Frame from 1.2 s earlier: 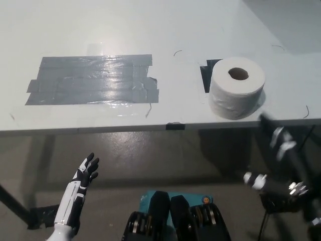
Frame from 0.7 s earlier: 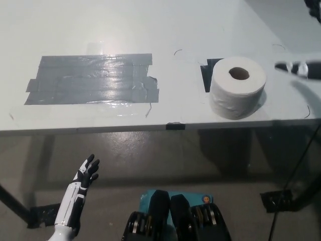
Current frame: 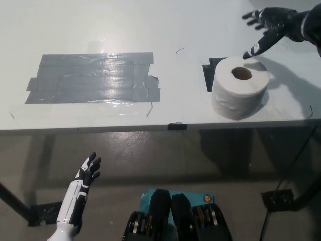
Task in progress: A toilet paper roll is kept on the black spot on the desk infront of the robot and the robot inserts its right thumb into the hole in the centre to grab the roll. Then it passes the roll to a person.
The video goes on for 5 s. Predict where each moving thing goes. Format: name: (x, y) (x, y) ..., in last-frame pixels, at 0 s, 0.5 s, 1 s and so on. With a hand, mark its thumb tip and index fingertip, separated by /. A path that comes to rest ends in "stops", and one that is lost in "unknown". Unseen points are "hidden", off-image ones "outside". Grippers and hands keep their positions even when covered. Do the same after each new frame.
white toilet paper roll: (239, 88) (239, 88) (239, 88) (239, 88) (239, 88) (239, 88) (233, 88) (238, 92) (235, 91) (238, 85) (246, 75)
left robot hand: (81, 169)/(95, 153) (84, 159)/(99, 143) (86, 154)/(100, 138) (88, 148)/(103, 133) (90, 148)/(104, 133) (91, 147)/(105, 132) (92, 146)/(107, 131) (93, 143)/(108, 128) (93, 141)/(109, 125) (95, 131)/(110, 116) (99, 119)/(114, 104)
right robot hand: (244, 58)/(242, 18) (245, 56)/(240, 20) (243, 61)/(235, 24) (247, 66)/(238, 30) (245, 77)/(235, 44) (238, 77)/(228, 42) (227, 76)/(230, 43) (236, 84)/(230, 61) (235, 84)/(226, 61) (240, 78)/(236, 59) (251, 72)/(253, 56)

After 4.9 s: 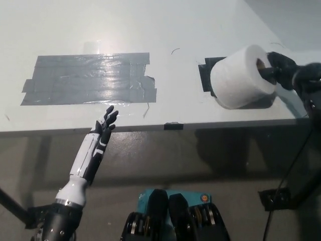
white toilet paper roll: (243, 77) (256, 69) (257, 27) (236, 21) (202, 42) (193, 21) (184, 21) (164, 0) hidden hidden hidden
left robot hand: (97, 121)/(112, 106) (104, 113)/(119, 100) (107, 106)/(121, 92) (105, 112)/(120, 98) (103, 128)/(118, 114) (105, 129)/(120, 115) (105, 127)/(120, 113) (106, 126)/(121, 111) (107, 123)/(122, 108) (107, 125)/(122, 111) (102, 131)/(117, 117)
right robot hand: (249, 71)/(251, 56) (256, 74)/(260, 57) (255, 37)/(263, 18) (235, 21)/(245, 4) (205, 21)/(214, 9) (200, 1)/(213, 1) (192, 2)/(204, 0) (195, 0)/(211, 0) outside (222, 71)/(244, 17) (217, 160)/(241, 100)
human hand: outside outside (168, 35)/(176, 65) (159, 30)/(170, 72) (159, 18)/(171, 61) (163, 7)/(171, 48) (156, 8)/(166, 46) (139, 0)/(148, 18) outside outside outside

